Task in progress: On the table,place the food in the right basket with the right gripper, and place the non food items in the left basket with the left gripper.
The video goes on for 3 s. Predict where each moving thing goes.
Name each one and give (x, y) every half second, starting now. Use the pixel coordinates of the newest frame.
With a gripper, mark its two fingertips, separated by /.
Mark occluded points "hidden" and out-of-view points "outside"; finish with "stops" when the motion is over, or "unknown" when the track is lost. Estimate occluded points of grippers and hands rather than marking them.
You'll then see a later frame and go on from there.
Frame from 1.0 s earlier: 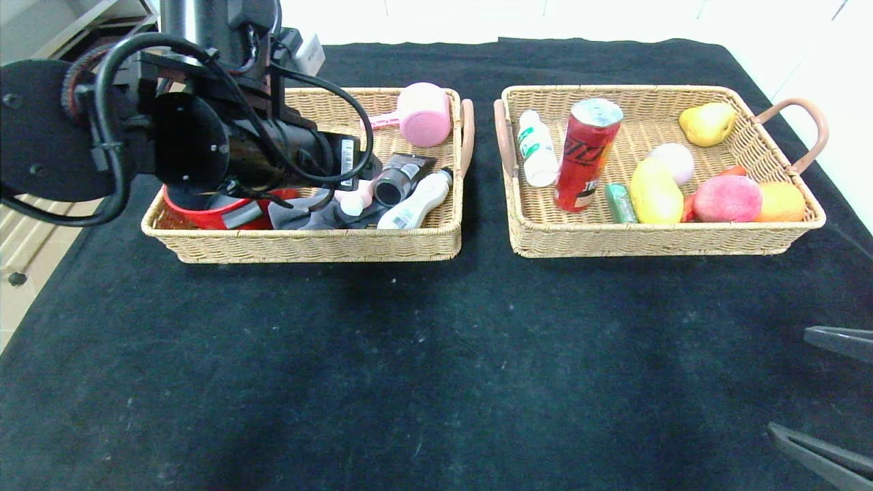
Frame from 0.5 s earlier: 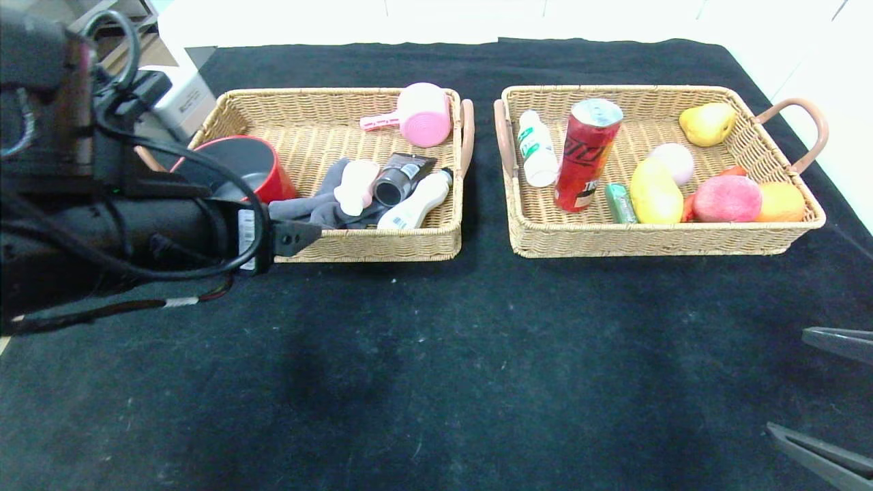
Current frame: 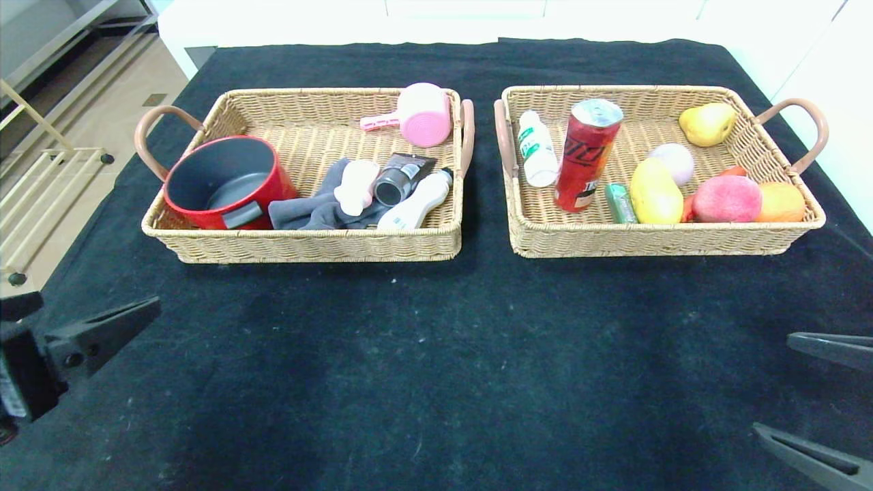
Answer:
left gripper: (160, 301)/(42, 297) (48, 379)/(3, 377) outside outside outside outside outside
right gripper: (787, 340)/(753, 427) (847, 358)/(803, 431) outside outside outside outside outside

